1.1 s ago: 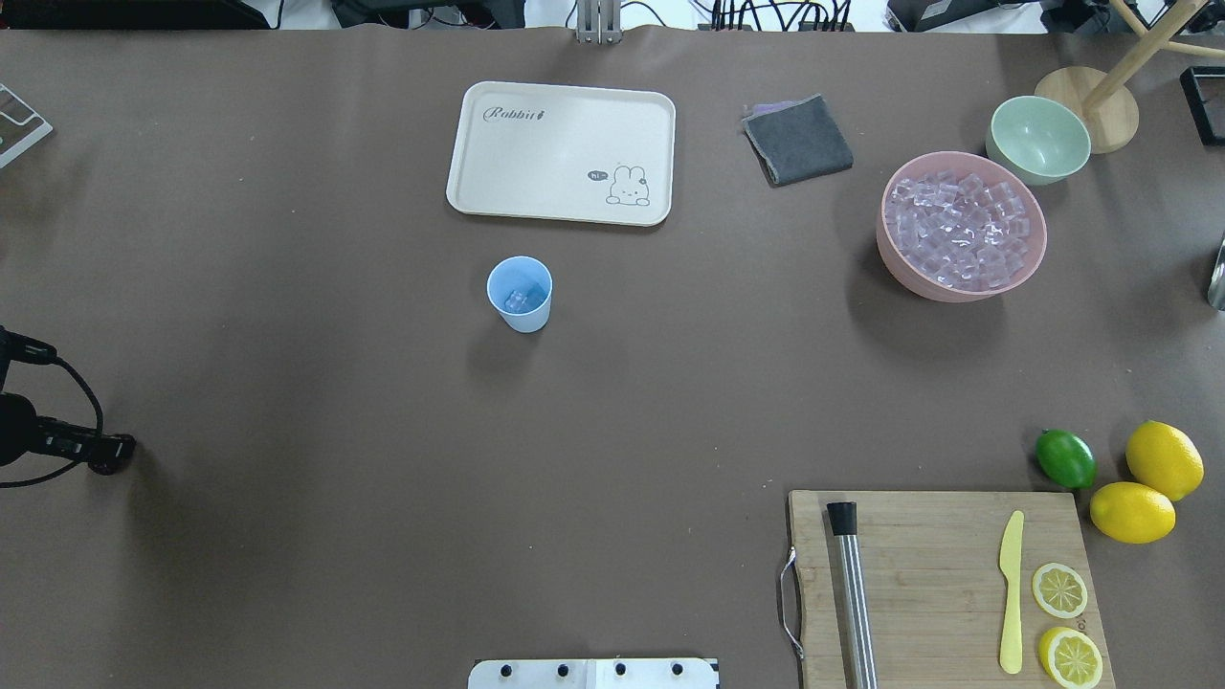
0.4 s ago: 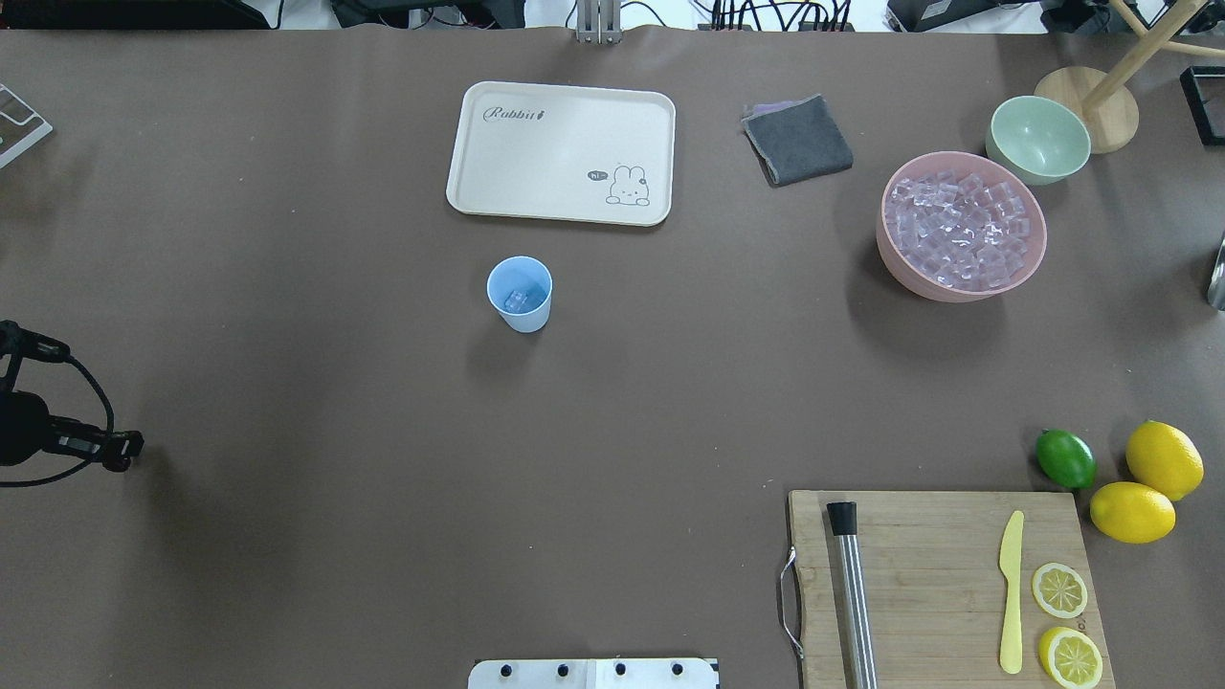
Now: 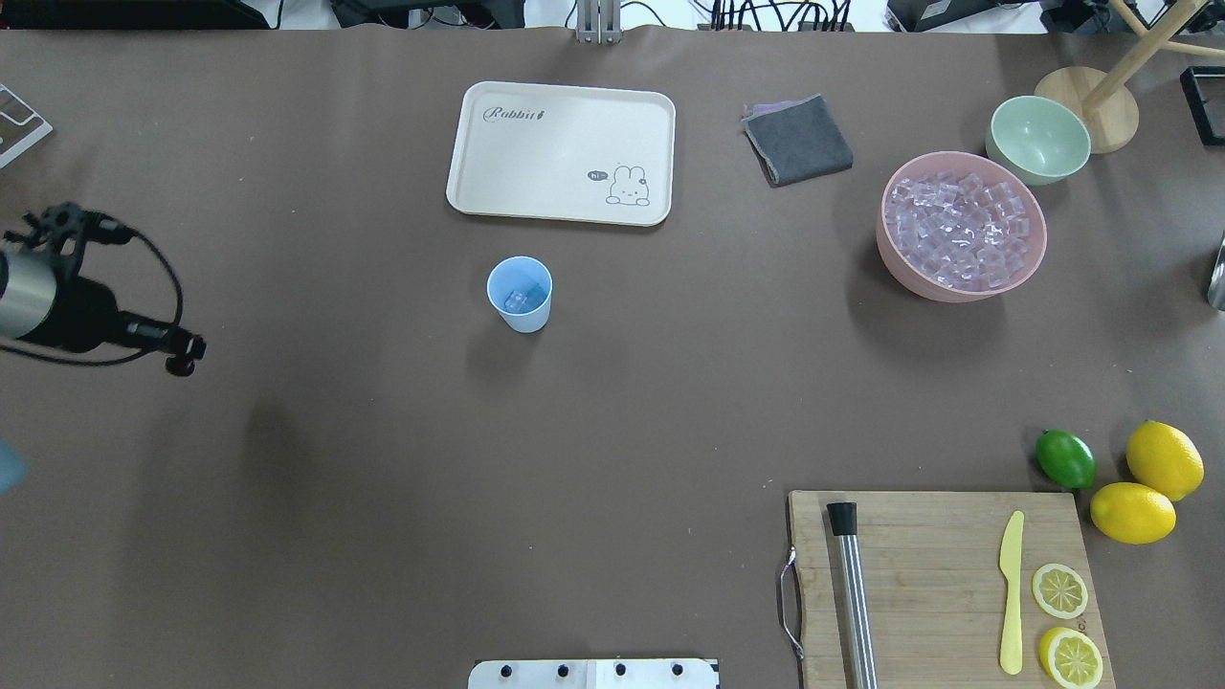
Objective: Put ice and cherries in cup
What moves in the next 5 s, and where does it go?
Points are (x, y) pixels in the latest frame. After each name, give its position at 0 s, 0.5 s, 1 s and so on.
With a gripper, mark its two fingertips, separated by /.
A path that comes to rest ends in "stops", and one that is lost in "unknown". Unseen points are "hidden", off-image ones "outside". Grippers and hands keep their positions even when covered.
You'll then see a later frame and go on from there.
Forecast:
dark cherries: (180, 358) (290, 239) (445, 237) (505, 262) (511, 282) (515, 295) stops
robot's left gripper: (187, 349)/(201, 352) (308, 219)/(326, 220) (452, 233)/(471, 234) (501, 247)/(520, 247) (494, 247)/(534, 247) (402, 272)/(479, 272) (178, 242)/(257, 249) outside outside outside outside

